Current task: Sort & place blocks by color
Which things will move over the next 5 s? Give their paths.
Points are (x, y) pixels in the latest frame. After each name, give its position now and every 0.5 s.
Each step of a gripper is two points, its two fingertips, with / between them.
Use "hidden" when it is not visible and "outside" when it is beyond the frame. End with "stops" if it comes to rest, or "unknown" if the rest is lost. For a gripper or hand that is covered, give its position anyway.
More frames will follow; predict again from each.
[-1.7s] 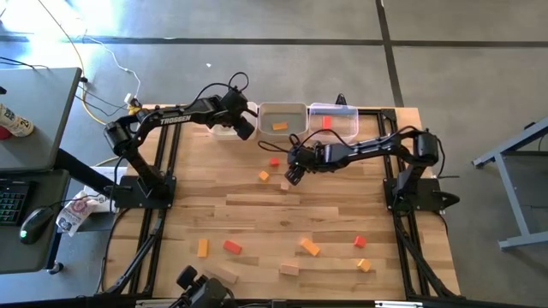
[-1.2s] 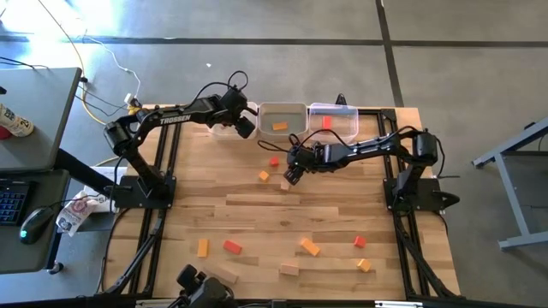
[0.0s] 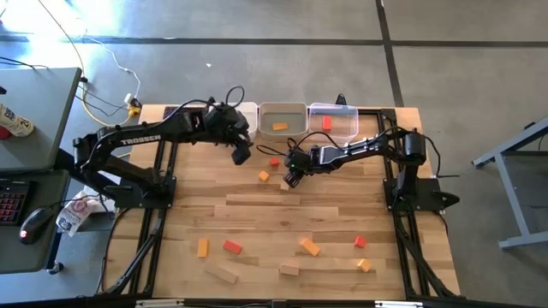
robot's left gripper: (248, 134)/(253, 144) (250, 144)/(254, 155) (252, 149)/(256, 160) (251, 155)/(256, 166) (251, 157)/(256, 167) (249, 170)/(252, 180) (231, 187)/(235, 197) (215, 198)/(221, 208) (206, 213)/(215, 221) (195, 229)/(206, 233) (197, 237)/(208, 240)
robot's right gripper: (294, 169)/(298, 165) (300, 165)/(303, 162) (313, 150)/(317, 146) (327, 128)/(332, 125) (335, 120)/(340, 118) (338, 123)/(343, 121) (339, 127)/(345, 124) (338, 126)/(345, 122) (336, 128)/(342, 124) (330, 121)/(337, 116) (330, 120)/(337, 116)

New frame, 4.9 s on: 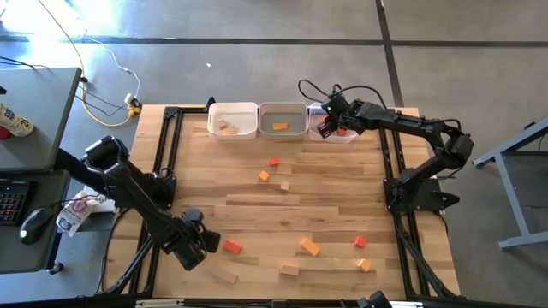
long orange block: hidden hidden hidden hidden hidden hidden hidden (253, 144) (259, 124) (262, 108) (269, 111)
robot's left gripper: (197, 236)/(208, 239) (194, 242)/(206, 245) (196, 242)/(208, 245) (196, 245)/(207, 248) (201, 242)/(205, 244) (216, 211)/(220, 214) (233, 173)/(237, 176) (252, 146)/(255, 149) (261, 122)/(264, 127) (263, 111)/(266, 115) (272, 113)/(274, 117)
robot's right gripper: (330, 120)/(337, 116) (330, 121)/(337, 117) (330, 121)/(337, 117) (331, 122)/(338, 117) (327, 127)/(333, 122) (316, 145)/(321, 139) (311, 157)/(316, 151) (308, 167)/(313, 161) (305, 171)/(310, 165) (304, 166)/(310, 160) (303, 165)/(308, 159)

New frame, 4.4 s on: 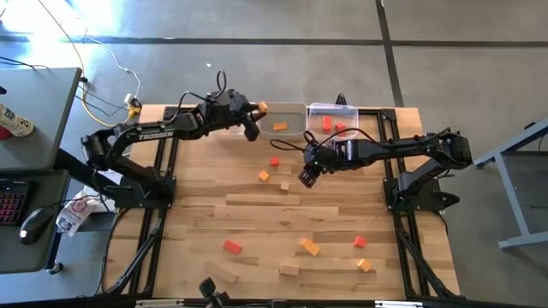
long orange block: (261, 108) (267, 111) (272, 113) (270, 117) stops
robot's left gripper: (262, 109)/(265, 113) (270, 112)/(273, 116) (272, 114)/(274, 118) (269, 115)/(274, 121) (267, 113)/(274, 121) (258, 111)/(265, 120) (250, 115)/(258, 124) (249, 116)/(257, 125) (241, 139)/(249, 148) (240, 144)/(248, 154) (240, 143)/(248, 152)
robot's right gripper: (305, 168)/(310, 162) (303, 165)/(308, 159) (302, 166)/(308, 160) (302, 167)/(307, 162) (301, 184)/(305, 177) (297, 214)/(300, 201) (297, 241)/(297, 227) (293, 258)/(291, 243) (291, 264)/(289, 250) (294, 272)/(293, 258) (295, 276)/(293, 262)

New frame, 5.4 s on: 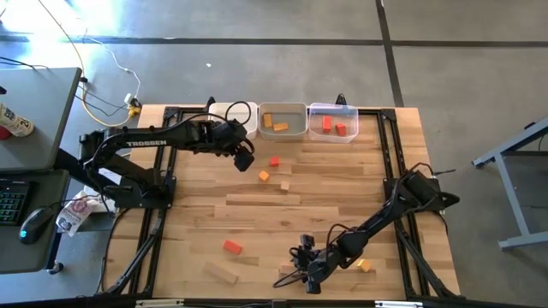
plain wooden block: (289, 269) (286, 265) (284, 238) (281, 203) (278, 173) (275, 162) (273, 162) (272, 162) hidden hidden hidden
robot's left gripper: (240, 143)/(248, 152) (240, 143)/(248, 153) (245, 151)/(248, 163) (250, 155)/(249, 169) (262, 155)/(261, 169) (266, 154)/(265, 169) (267, 156)/(266, 167) (268, 159)/(268, 166) (261, 156)/(261, 162) (244, 135)/(245, 141) (234, 115)/(237, 120)
robot's right gripper: (293, 276)/(292, 263) (290, 268)/(290, 262) (283, 247)/(283, 241) (280, 209)/(280, 203) (278, 177)/(279, 171) (276, 169)/(276, 163) (274, 168)/(274, 162) (274, 169)/(275, 161) (283, 174)/(285, 163) (299, 195)/(301, 185) (320, 207)/(324, 197)

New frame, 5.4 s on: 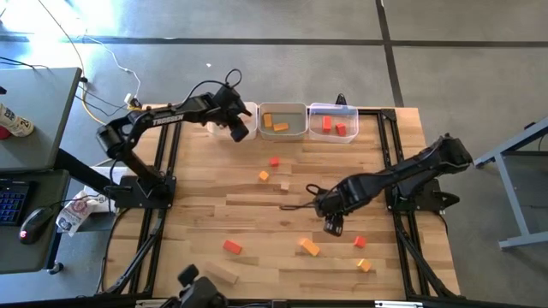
robot's left gripper: (239, 119)/(242, 124) (239, 123)/(242, 127) (237, 119)/(243, 126) (239, 116)/(245, 123) (239, 116)/(245, 123) (239, 116)/(245, 123) (239, 116)/(245, 123) (239, 116)/(245, 123) (239, 116)/(245, 123) (239, 116)/(245, 124) (241, 128)/(245, 138)
robot's right gripper: (331, 220)/(334, 209) (347, 242)/(350, 231) (358, 250)/(362, 239) (363, 245)/(366, 233) (367, 238)/(371, 226) (368, 238)/(372, 226) (359, 245)/(363, 233) (364, 246)/(367, 235) (361, 247)/(364, 236) (357, 240)/(359, 235) (341, 202)/(344, 197)

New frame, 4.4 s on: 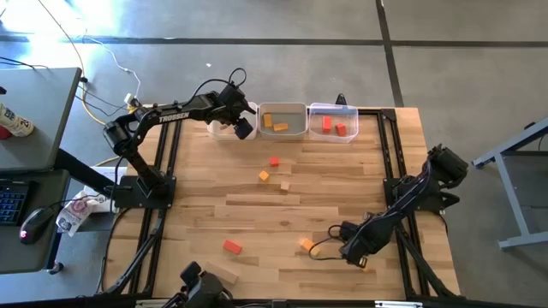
robot's left gripper: (239, 116)/(245, 124) (240, 126)/(244, 135) (246, 137)/(250, 147) (251, 152)/(256, 161) (253, 160)/(259, 169) (253, 163)/(260, 171) (255, 167)/(261, 175) (259, 171)/(265, 179) (262, 172)/(268, 181) (264, 173)/(266, 178) (265, 160)/(267, 165)
robot's right gripper: (359, 244)/(361, 238) (343, 210)/(346, 205) (339, 168)/(343, 163) (340, 139)/(345, 135) (336, 124)/(340, 121) (337, 128)/(342, 125) (334, 129)/(344, 123) (333, 126)/(343, 121) (333, 124)/(343, 119) (321, 142)/(329, 135) (312, 158)/(320, 151)

